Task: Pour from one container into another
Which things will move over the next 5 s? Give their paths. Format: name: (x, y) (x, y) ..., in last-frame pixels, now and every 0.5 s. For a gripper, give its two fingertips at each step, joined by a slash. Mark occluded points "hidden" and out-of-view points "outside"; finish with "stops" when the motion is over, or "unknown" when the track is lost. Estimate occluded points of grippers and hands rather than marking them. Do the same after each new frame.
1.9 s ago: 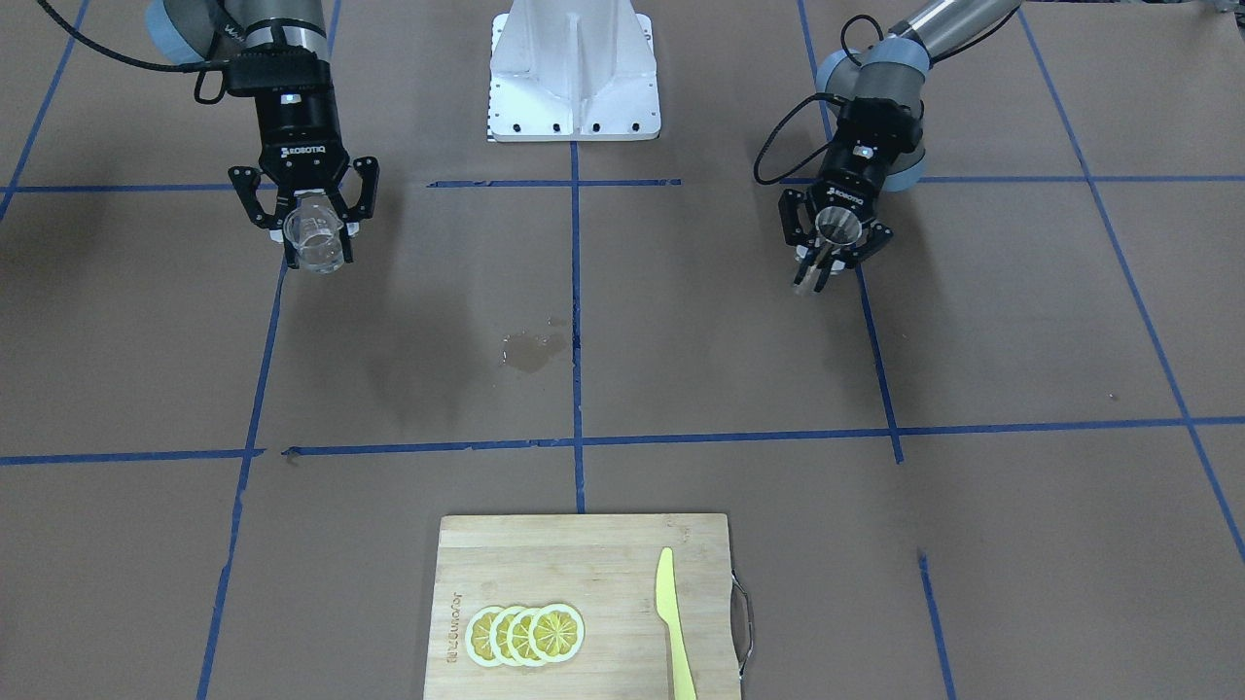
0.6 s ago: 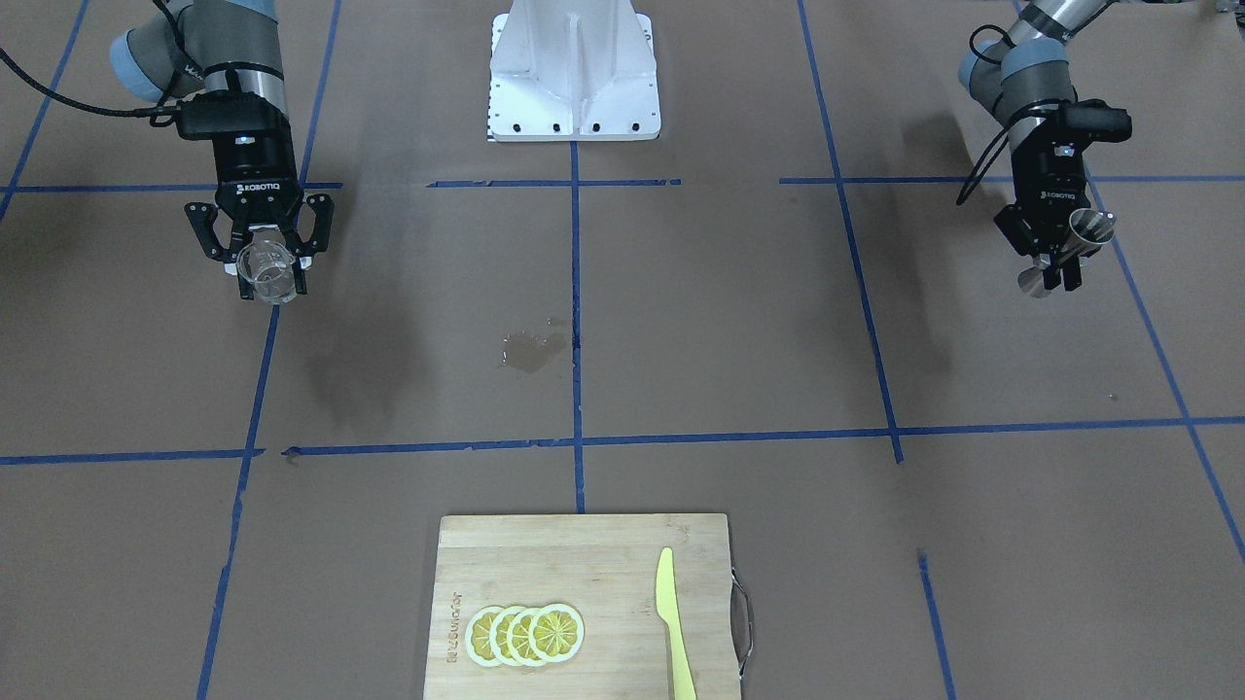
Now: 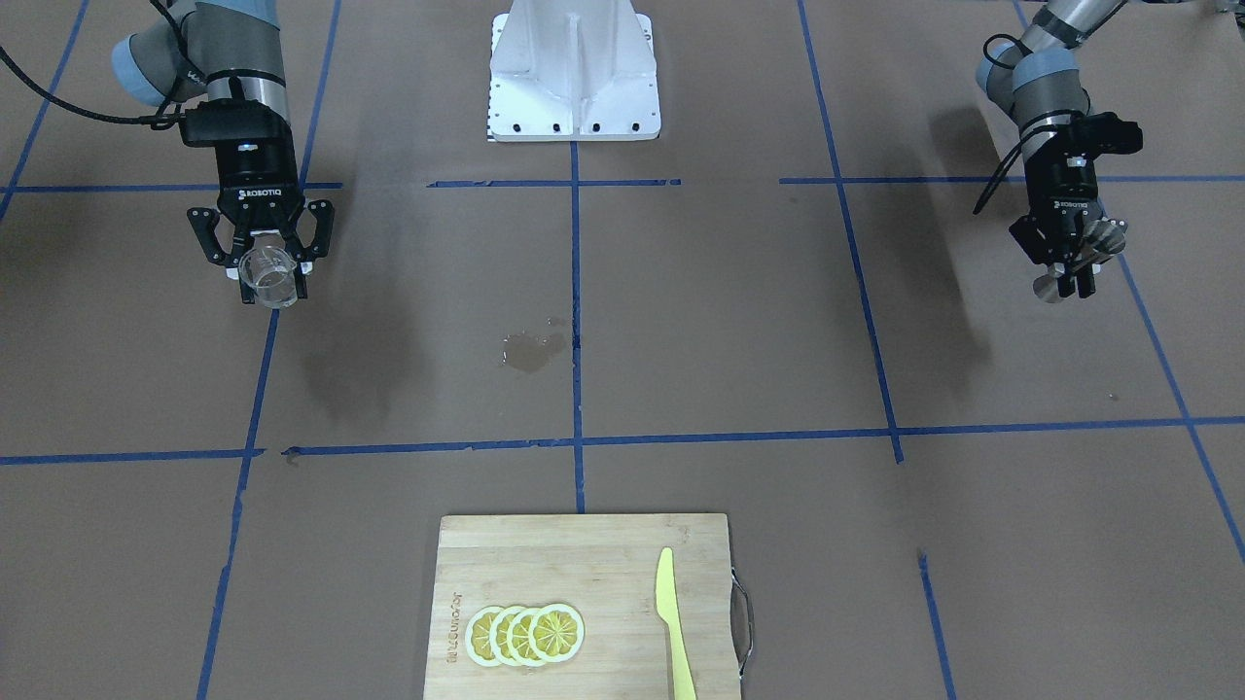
steel jigger: (1082, 259) (1061, 264) (1041, 269) (1023, 273) (1010, 274) (1002, 274) (993, 274) stops
robot's left gripper: (1085, 297)/(1070, 297) (1061, 306)/(1045, 305) (1038, 308)/(1024, 306) (1028, 309)/(1014, 307) (1013, 308)/(999, 307) (996, 310)/(982, 309) (993, 310)/(979, 309) (993, 309)/(974, 308) (1013, 301)/(951, 294) (1021, 296)/(957, 289) (1016, 286)/(953, 278)

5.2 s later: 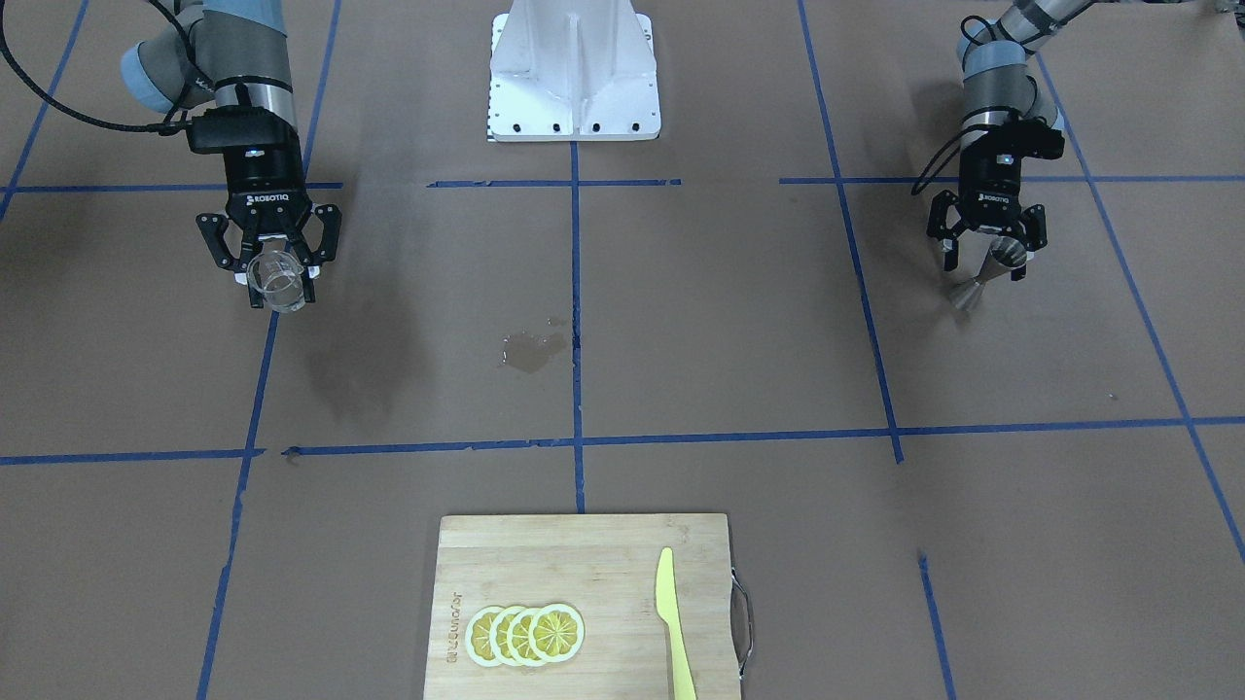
robot's left gripper: (1015, 281)/(953, 272) (1003, 262)/(942, 250) (991, 241)/(934, 226) (1055, 233)/(995, 219) (1101, 232)/(1041, 219) (1161, 239)/(1097, 230) (1205, 267)/(1132, 261) (1237, 325)/(1155, 321) outside/(1209, 365) outside outside
robot's right gripper: (307, 304)/(261, 309) (307, 304)/(261, 309) (307, 304)/(261, 309) (307, 303)/(261, 308) (306, 303)/(260, 308) (306, 303)/(260, 308) (308, 306)/(263, 311) (316, 311)/(272, 317) (322, 320)/(282, 325) (324, 314)/(285, 317) (312, 317)/(274, 320)

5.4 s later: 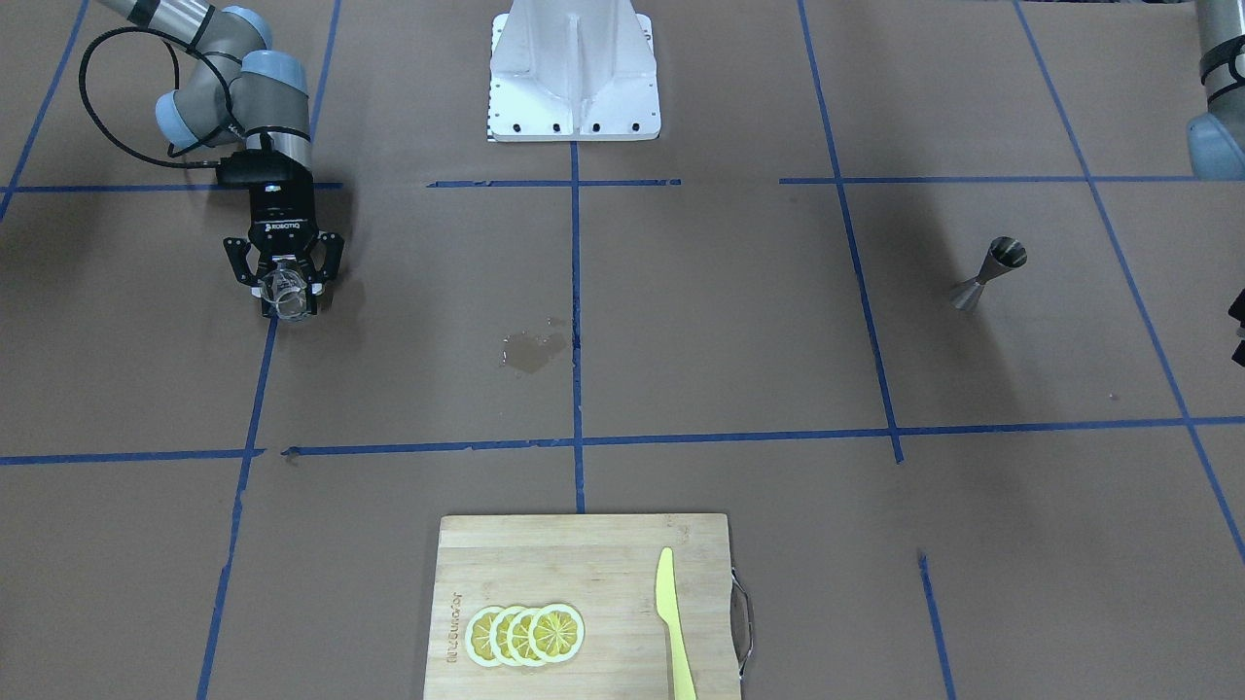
robot's left gripper: outside/(1243, 367) outside/(1243, 365) outside/(1243, 365) outside outside outside/(1243, 361) outside/(1243, 360) outside/(1241, 368) outside/(1234, 356) outside outside
robot's right gripper: (310, 317)/(272, 320) (311, 316)/(274, 319) (321, 311)/(267, 315) (333, 300)/(264, 306) (334, 283)/(265, 291) (323, 253)/(255, 263) (273, 234)/(206, 249) (239, 240)/(169, 256) (158, 286)/(80, 304) (18, 338)/outside outside

